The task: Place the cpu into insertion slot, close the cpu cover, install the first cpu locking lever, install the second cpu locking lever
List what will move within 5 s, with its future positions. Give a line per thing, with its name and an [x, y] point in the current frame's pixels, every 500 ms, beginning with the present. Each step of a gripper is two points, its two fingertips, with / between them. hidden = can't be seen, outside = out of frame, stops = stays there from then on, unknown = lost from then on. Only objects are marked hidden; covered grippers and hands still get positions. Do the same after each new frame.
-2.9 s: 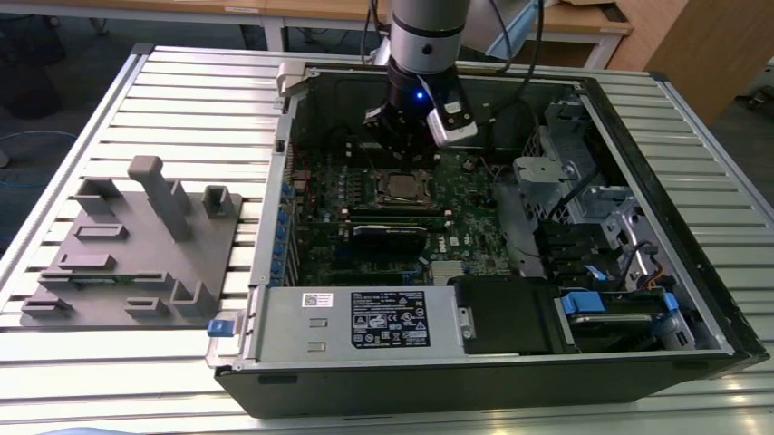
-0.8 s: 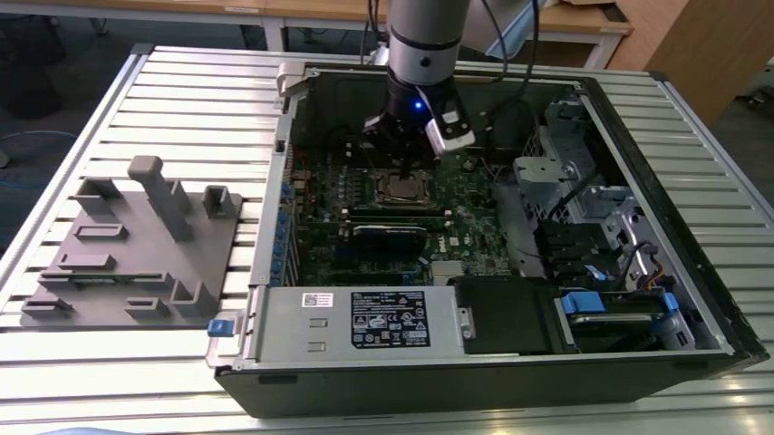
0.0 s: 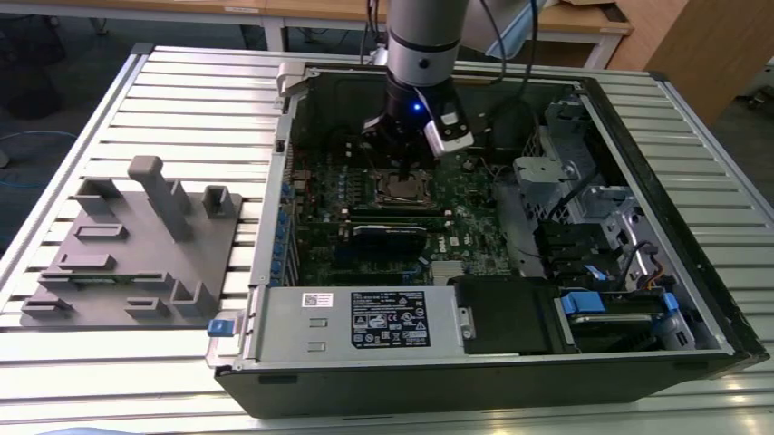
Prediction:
gripper: [405, 178]/[405, 178] [404, 178]/[404, 178] [403, 179]/[403, 179] [401, 179]/[401, 179] [399, 179]/[399, 179] [397, 180]/[397, 180] [396, 182]/[396, 182] [395, 182]/[395, 182] stops

